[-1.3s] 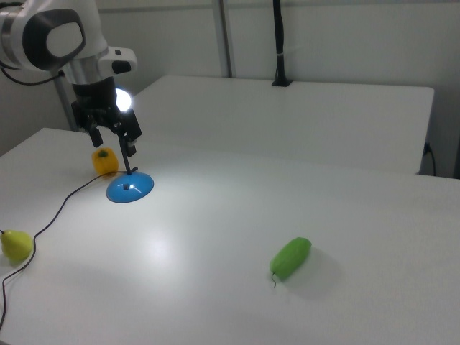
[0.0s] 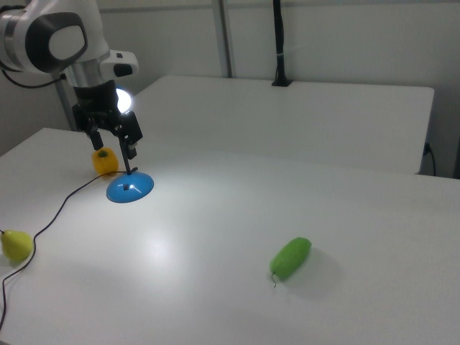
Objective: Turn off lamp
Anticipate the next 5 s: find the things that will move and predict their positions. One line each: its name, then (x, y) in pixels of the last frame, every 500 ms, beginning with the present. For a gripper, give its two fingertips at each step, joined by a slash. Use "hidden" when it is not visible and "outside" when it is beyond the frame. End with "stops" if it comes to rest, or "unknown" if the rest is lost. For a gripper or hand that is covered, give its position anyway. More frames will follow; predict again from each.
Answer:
gripper: (132, 156)/(102, 149) (133, 162)/(102, 157) (122, 167)/(115, 166) (119, 175)/(118, 175) (121, 179)/(120, 179) (130, 182)/(130, 182) (126, 177)/(126, 177) (126, 183)/(125, 183) (129, 186)/(129, 186) stops

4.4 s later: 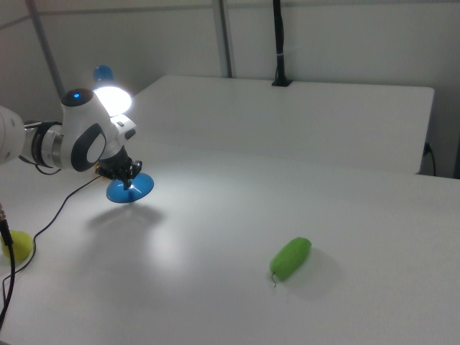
gripper: (130, 185)/(129, 185) (131, 185)/(131, 185) (128, 184)/(127, 184) (125, 184)/(125, 184) (126, 184)/(126, 185) (127, 185)/(127, 185) (127, 186)/(127, 186) (128, 192)/(128, 192) (118, 202)/(116, 202) (100, 191)/(72, 186) (106, 163)/(78, 151)

